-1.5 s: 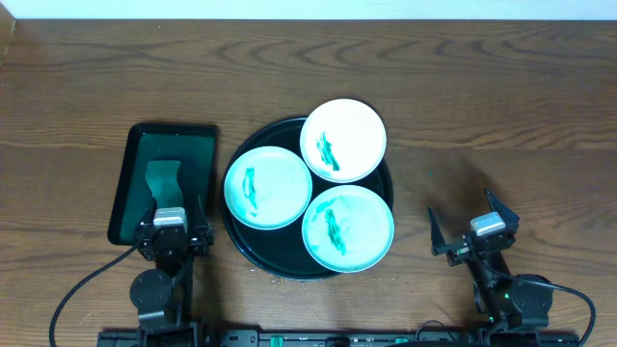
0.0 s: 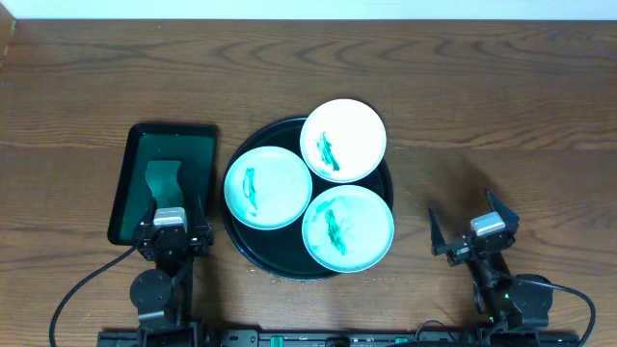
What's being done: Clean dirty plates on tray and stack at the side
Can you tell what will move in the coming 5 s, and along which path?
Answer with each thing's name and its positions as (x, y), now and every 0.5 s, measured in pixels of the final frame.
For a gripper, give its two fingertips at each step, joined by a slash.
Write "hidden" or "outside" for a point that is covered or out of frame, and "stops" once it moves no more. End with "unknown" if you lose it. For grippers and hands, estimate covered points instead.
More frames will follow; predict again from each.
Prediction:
robot's left gripper: (157, 200)/(197, 197) (157, 200)/(197, 197) (157, 200)/(197, 197) (157, 200)/(197, 197) (157, 200)/(196, 197) (157, 202)/(196, 199) (158, 159)/(198, 160) (160, 158)/(199, 156) (152, 139)/(191, 134) (152, 172)/(189, 160) (155, 188)/(189, 179)
robot's right gripper: (430, 207)/(482, 189) (430, 208)/(482, 189) (430, 208)/(482, 189) (430, 208)/(482, 189) (431, 207)/(483, 189) (433, 200)/(485, 185) (433, 146)/(485, 128) (402, 129)/(438, 121) (376, 139)/(413, 132) (324, 140)/(351, 137) (302, 175)/(316, 174)

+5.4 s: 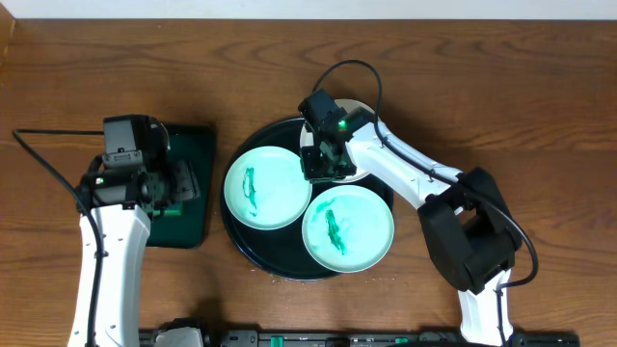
green sponge: (165, 188) (165, 188) (165, 188) (165, 188) (165, 189) (165, 190) (167, 200) (162, 196) (202, 186) (229, 186) (250, 189)
robot's left gripper: (157, 187)/(189, 179) (152, 186)/(184, 178) (146, 188)/(184, 178) (146, 190)/(181, 184) (147, 185)/(171, 182) (159, 186)/(170, 183) (167, 195)/(169, 195) (155, 187)/(157, 186) (198, 182)/(200, 181) (247, 171)/(249, 171) (246, 185)/(248, 185)
robot's right gripper: (310, 176)/(320, 176) (306, 181)/(315, 179) (309, 181)/(309, 181) stops

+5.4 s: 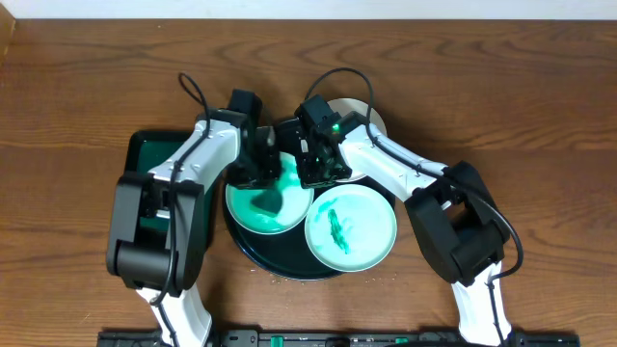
green sponge: (266, 191) (270, 200) (275, 201) (256, 191) (250, 185) (254, 184) (270, 184) (245, 174) (243, 180) (247, 187) (255, 181)
robot's left gripper: (272, 186)/(274, 186) (268, 197)/(270, 197) (278, 197)/(280, 197) (251, 169)/(253, 169) (243, 187)/(245, 187) (249, 182)/(251, 181) (278, 179)/(279, 179) (238, 171)/(240, 171) (238, 180)/(240, 180) (242, 184)/(244, 184) (265, 177)/(267, 177)

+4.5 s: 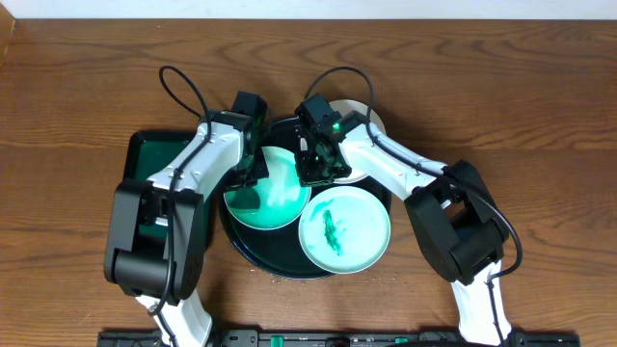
green sponge: (247, 187) (255, 181) (236, 164) (219, 154) (212, 154) (210, 154) (204, 156) (199, 158) stops
mint green plate: (267, 188) (274, 184) (274, 185) (269, 189) (278, 180) (294, 162) (290, 165) (277, 191) (272, 210) stops
robot's left gripper: (242, 184)/(244, 184) (265, 177)/(267, 177) (281, 176)/(283, 175) (210, 142)/(212, 141) (209, 142)/(211, 141) (204, 142)/(206, 141) (201, 142)/(203, 141) (191, 147)/(193, 146) stops
robot's right gripper: (308, 181)/(308, 181) (314, 179)/(314, 179) (314, 179)/(314, 179) (306, 180)/(306, 180) (310, 167)/(310, 167) (321, 142)/(321, 142) (326, 138)/(326, 138) (311, 165)/(311, 165) (291, 194)/(311, 182) (285, 178)/(303, 156) (281, 177)/(288, 164)

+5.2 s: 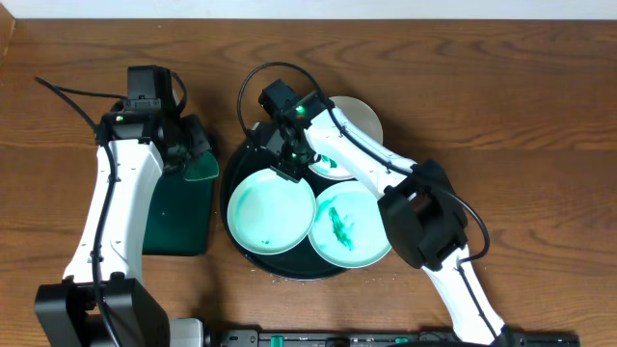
green sponge: (199, 158) (199, 158) (199, 158) (201, 161) (210, 165) (211, 166) (211, 166) (211, 166) (215, 170) (232, 181) (248, 192)
mint green plate: (272, 211) (271, 214) (266, 205) (269, 180) (268, 185) (267, 187) (267, 188) stops
robot's left gripper: (191, 147)/(193, 146) (191, 147)/(193, 146) (191, 147)/(193, 146) (192, 151)/(194, 150) (204, 154)/(206, 153) (204, 155)/(206, 154) (204, 154)/(206, 153) (204, 154)/(206, 153) (206, 160)/(208, 159) (240, 189)/(242, 189) (248, 193)/(250, 193)
robot's right gripper: (285, 175)/(287, 172) (286, 178)/(287, 176) (290, 172)/(290, 172) (307, 157)/(307, 157) (302, 169)/(309, 167) (302, 175)/(314, 171) (304, 183)/(314, 179) (304, 184)/(312, 181) (307, 182)/(307, 182) stops

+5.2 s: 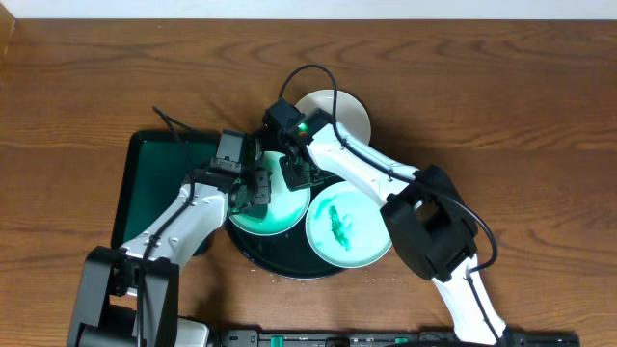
green sponge: (255, 197) (256, 192) (258, 186) (232, 180) (188, 172) (144, 165) (140, 167) (167, 155) (187, 136) stops
mint green plate: (267, 193) (267, 191) (266, 189) (268, 178) (272, 160) (276, 143) (276, 146) (322, 131) (449, 101) (438, 158) (437, 159)
mint green plate: (351, 224) (349, 225) (347, 228) (348, 224) (351, 218) (354, 211) stops
white plate: (329, 131) (331, 132) (333, 133) (328, 132) (317, 130) (306, 127) stops
robot's left gripper: (255, 187)/(257, 187) (245, 193)/(247, 193) (255, 179)/(257, 179) (218, 139)/(220, 139) (151, 147)/(153, 146) (128, 150)/(130, 149) (121, 158)/(123, 156) (161, 135)/(163, 134) (176, 122)/(178, 120) (176, 122)/(178, 120) (182, 119)/(183, 118)
robot's right gripper: (307, 181)/(307, 181) (306, 181)/(306, 181) (307, 181)/(307, 181) (306, 180)/(306, 180) (298, 170)/(298, 170) (305, 139)/(305, 139) (294, 139)/(294, 139) (358, 104)/(358, 104) (509, 112)/(509, 112) (477, 171)/(479, 172) (457, 113)/(480, 119)

